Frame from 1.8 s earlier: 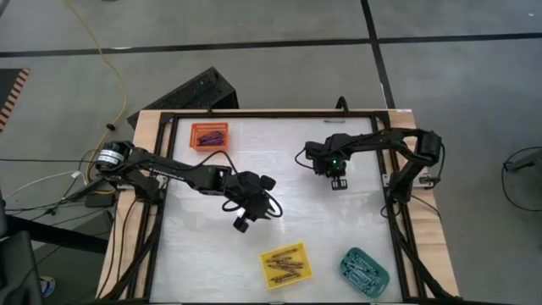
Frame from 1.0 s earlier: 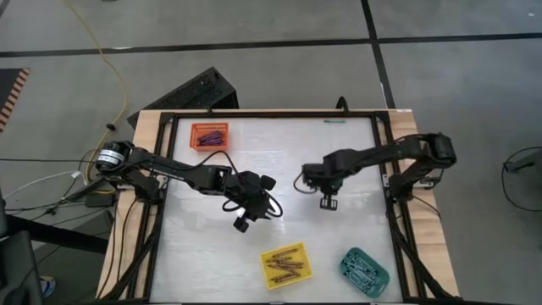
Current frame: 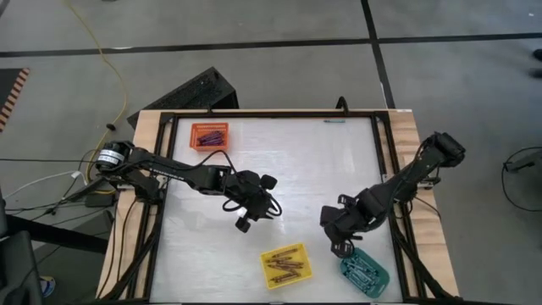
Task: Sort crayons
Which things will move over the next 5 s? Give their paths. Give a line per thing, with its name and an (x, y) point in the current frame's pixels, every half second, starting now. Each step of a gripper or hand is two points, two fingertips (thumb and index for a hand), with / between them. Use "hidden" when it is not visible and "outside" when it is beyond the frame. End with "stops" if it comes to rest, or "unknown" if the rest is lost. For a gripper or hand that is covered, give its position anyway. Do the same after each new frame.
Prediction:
teal crayon: hidden (337, 245) (348, 257) (357, 268) (360, 272) (360, 273) (360, 273) (360, 273) (360, 273) hidden hidden
left gripper: (274, 219)/(278, 211) (274, 218)/(279, 210) (277, 217)/(280, 208) (278, 215)/(281, 207) (278, 215)/(282, 207) (279, 215)/(283, 207) (277, 213)/(281, 204) (275, 208)/(279, 201) (273, 205)/(277, 197) (272, 204)/(275, 195) (271, 203)/(274, 194)
right gripper: (333, 234)/(335, 231) (340, 248)/(341, 245) (350, 260)/(351, 257) (358, 270)/(361, 268) (360, 275)/(365, 269) (356, 265)/(363, 258) (348, 228)/(353, 221) (338, 179)/(340, 171) (329, 139)/(330, 130) (329, 134)/(330, 127) (329, 129)/(330, 124)

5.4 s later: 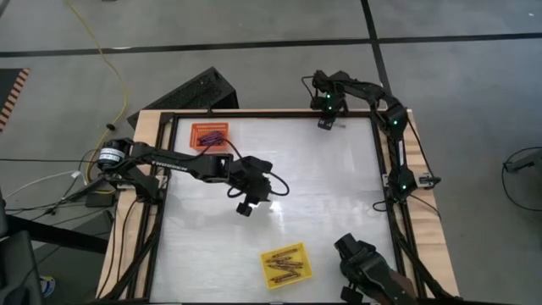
teal crayon: (335, 125) (336, 129) (329, 139) (323, 148) hidden hidden hidden hidden hidden hidden (358, 269)
left gripper: (270, 202)/(273, 192) (270, 202)/(273, 192) (270, 203)/(273, 194) (268, 205)/(272, 196) (266, 206)/(269, 198) (267, 204)/(270, 196) (269, 202)/(271, 194) (271, 202)/(273, 192) (271, 200)/(273, 191) (267, 192)/(269, 183) (248, 179)/(248, 170)
right gripper: (329, 125)/(330, 121) (328, 128)/(329, 124) (321, 138)/(322, 134) (319, 173)/(320, 169) (331, 236)/(333, 232) (342, 268)/(344, 264) (349, 272)/(351, 268) (353, 271)/(356, 266) (351, 271)/(356, 263) (347, 260)/(351, 251) (344, 235)/(348, 223)

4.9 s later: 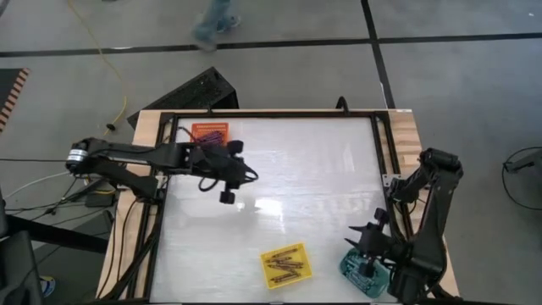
left gripper: (253, 180)/(253, 171) (229, 175)/(229, 166) (219, 180)/(219, 171) (220, 186)/(219, 178) (221, 188)/(221, 180) (221, 190)/(221, 181) (220, 184)/(219, 177) stops
right gripper: (344, 238)/(348, 226) (347, 221)/(350, 208) (356, 205)/(357, 193) (361, 180)/(363, 170) (354, 166)/(359, 158) (356, 154)/(363, 148) (357, 154)/(363, 149) (357, 154)/(363, 150) (356, 155)/(362, 151) (350, 165)/(356, 161) (348, 171)/(354, 167)
hand on the left: outside outside outside outside outside (293, 25)/(288, 29) (291, 33)/(287, 36) (305, 54)/(301, 56) (287, 79)/(284, 83) (296, 98)/(291, 101) (338, 99)/(333, 102)
hand on the right: outside outside outside outside outside (373, 7)/(377, 10) (377, 31)/(380, 35) (385, 70)/(389, 73) (384, 77)/(388, 81) (380, 80)/(383, 85) (418, 82)/(421, 86)

